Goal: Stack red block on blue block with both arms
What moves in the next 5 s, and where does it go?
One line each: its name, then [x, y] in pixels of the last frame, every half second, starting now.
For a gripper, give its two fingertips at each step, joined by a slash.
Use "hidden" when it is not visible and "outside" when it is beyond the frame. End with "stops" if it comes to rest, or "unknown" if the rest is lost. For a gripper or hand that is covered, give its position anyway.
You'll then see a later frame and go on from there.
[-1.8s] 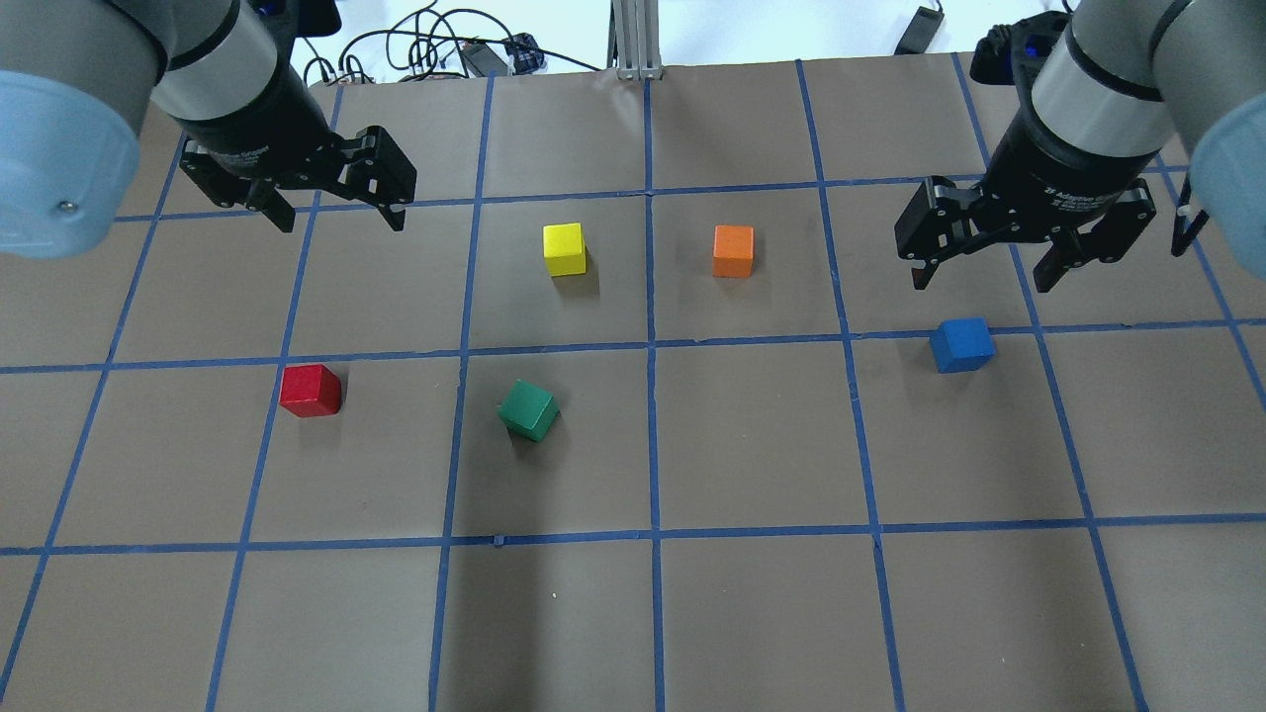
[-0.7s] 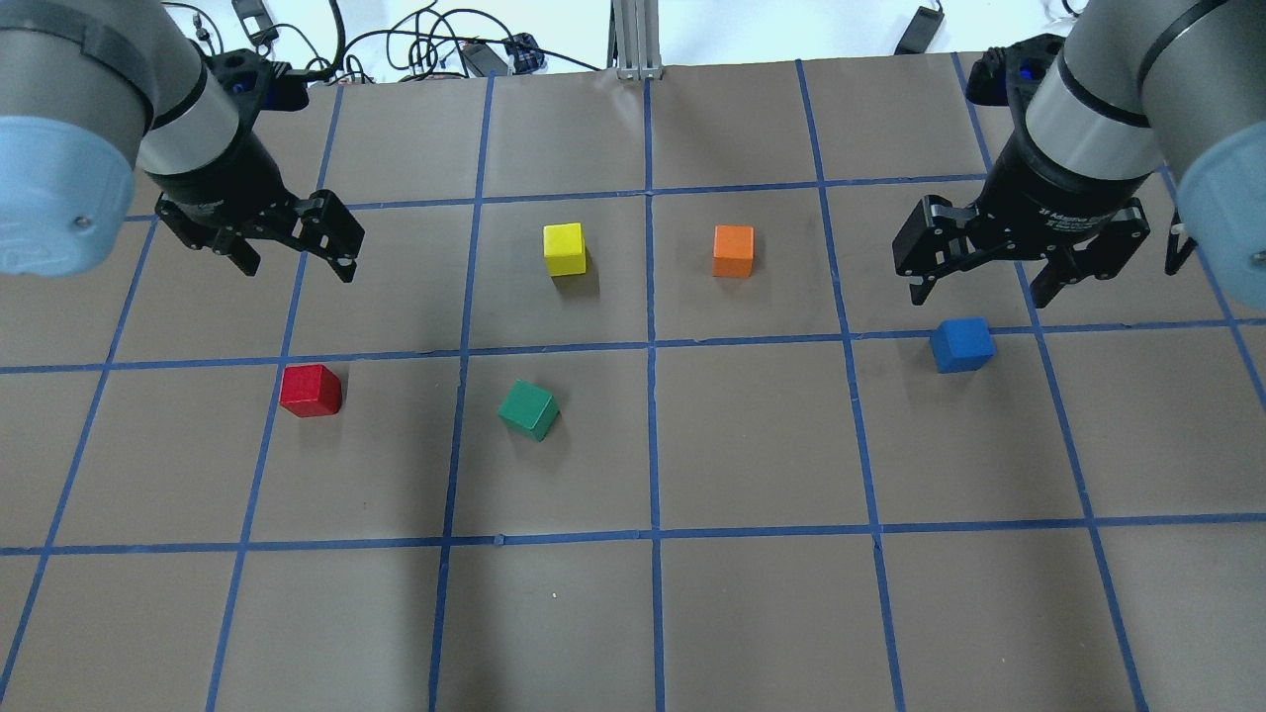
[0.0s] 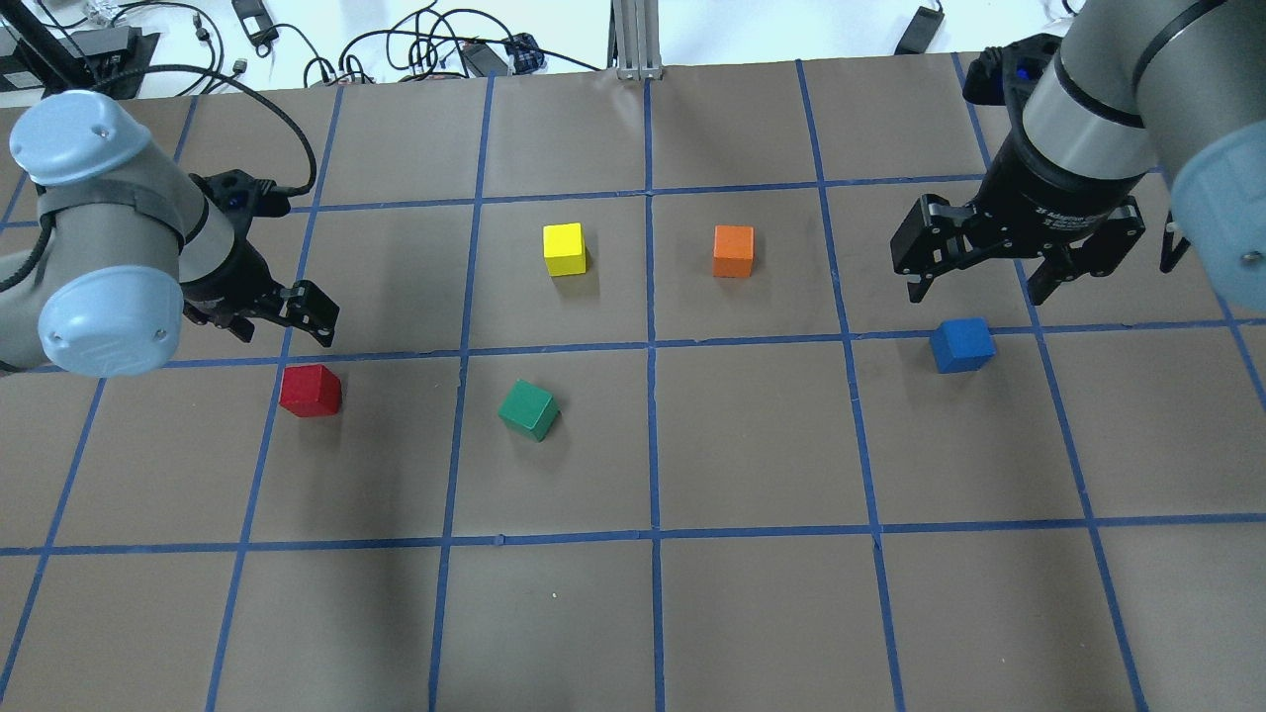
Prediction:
red block: [311, 390] [310, 391] [309, 391] [334, 353] [438, 295] [576, 313] [634, 330] [649, 338] stops
robot's left gripper: [252, 334]/[326, 338] [264, 383]/[333, 382] [281, 398]/[330, 397] [290, 373]/[331, 374] [417, 300]/[461, 303] [559, 316]/[603, 317] [617, 334]/[659, 335] [624, 338]/[681, 338] [565, 260]/[640, 262] [421, 212]/[506, 224] [335, 214]/[430, 226]
robot's right gripper: [916, 293]/[1025, 296] [915, 296]/[1024, 298] [913, 295]/[1021, 298] [908, 282]/[1014, 284] [900, 271]/[1004, 275] [899, 267]/[1003, 271] [905, 253]/[1010, 257] [905, 264]/[1010, 267] [908, 277]/[1014, 280] [887, 287]/[988, 291] [797, 273]/[887, 279]

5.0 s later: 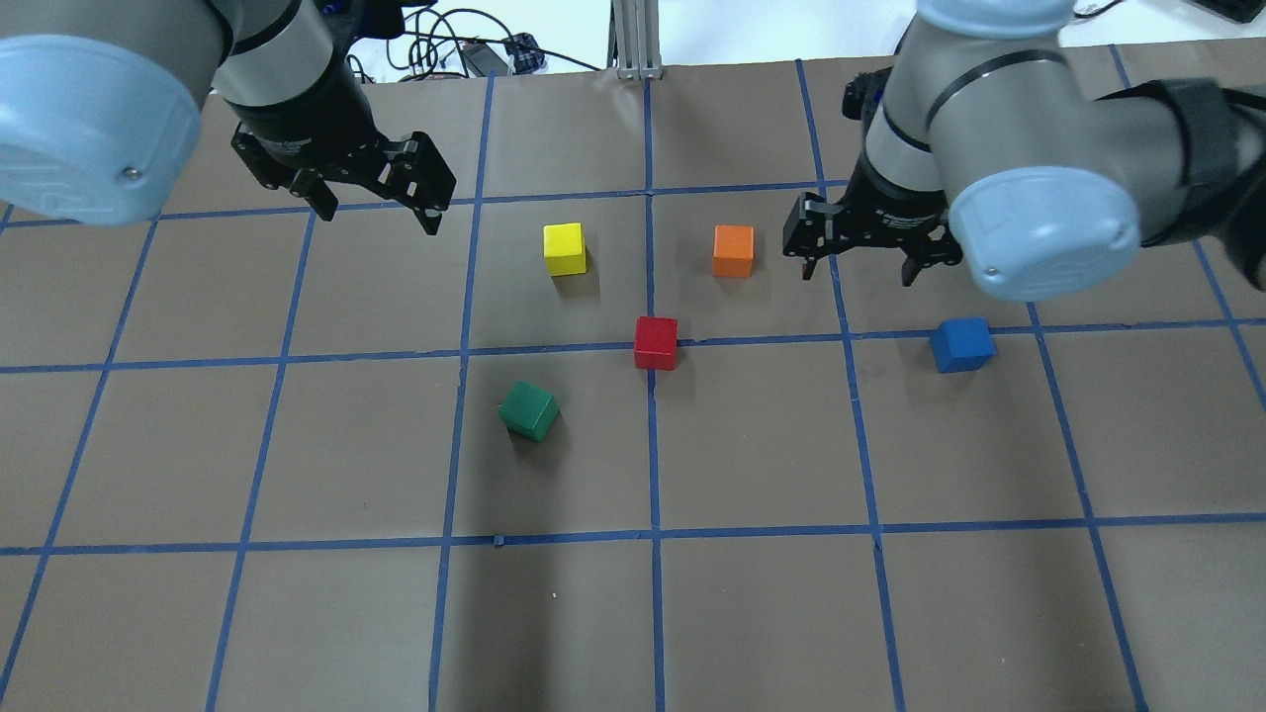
red block: [655, 342] [655, 342] [655, 342] [655, 342] [655, 342] [655, 342] [656, 338] [680, 321] [784, 282] [883, 252] [942, 263]
robot's left gripper: [337, 213]/[432, 225] [328, 224]/[426, 232] [326, 238]/[424, 246] stops
robot's right gripper: [809, 273]/[899, 279] [711, 283]/[791, 289] [660, 287]/[736, 296] [635, 304]/[706, 312] [633, 323]/[703, 331] [628, 332]/[696, 340] [633, 335]/[684, 341] [646, 314]/[689, 318] [745, 271]/[791, 276] [864, 245]/[912, 247] [924, 259]/[970, 256]

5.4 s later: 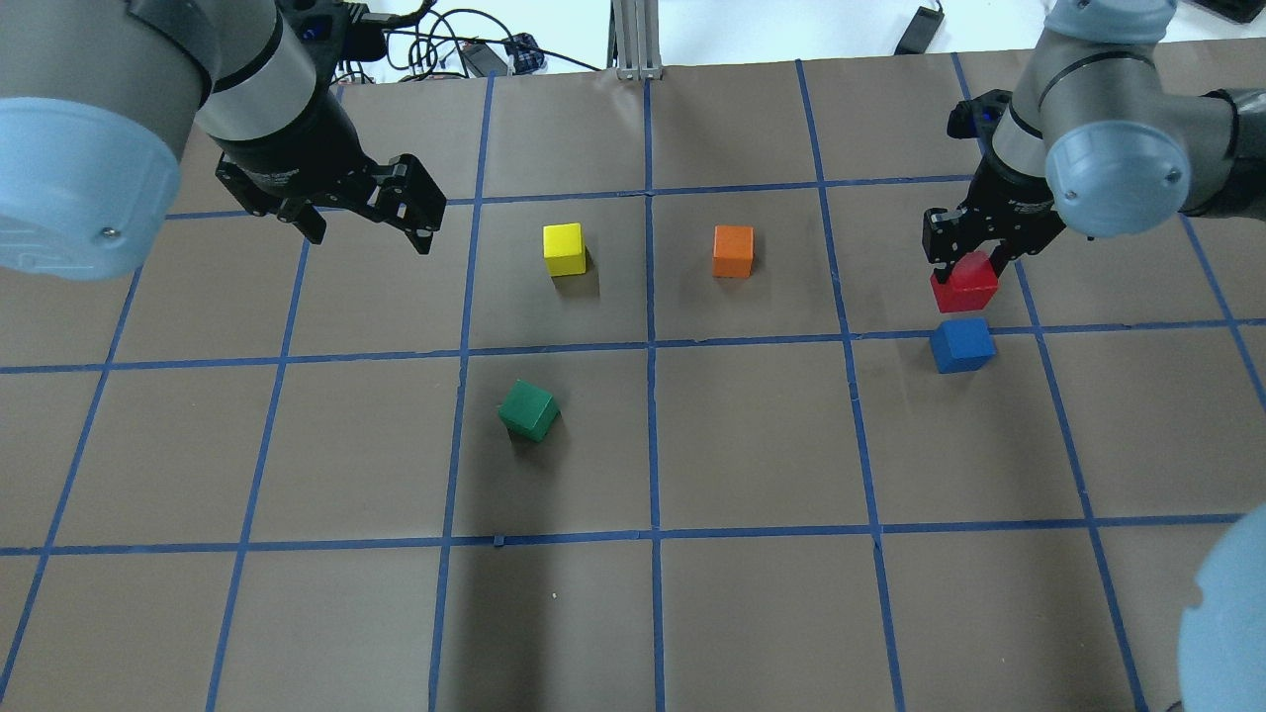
red block: [963, 283] [967, 291] [977, 299] [980, 307] [980, 314] stops
robot's right gripper: [942, 277]/[988, 274] [943, 289]/[987, 285] [960, 292]/[1004, 290] [957, 307]/[1001, 305] [959, 309]/[1004, 306] [960, 311]/[1004, 308] [959, 315]/[1003, 312] [948, 317]/[1022, 310] [977, 282]/[1060, 275] [1012, 252]/[1115, 250] [942, 258]/[1049, 260]

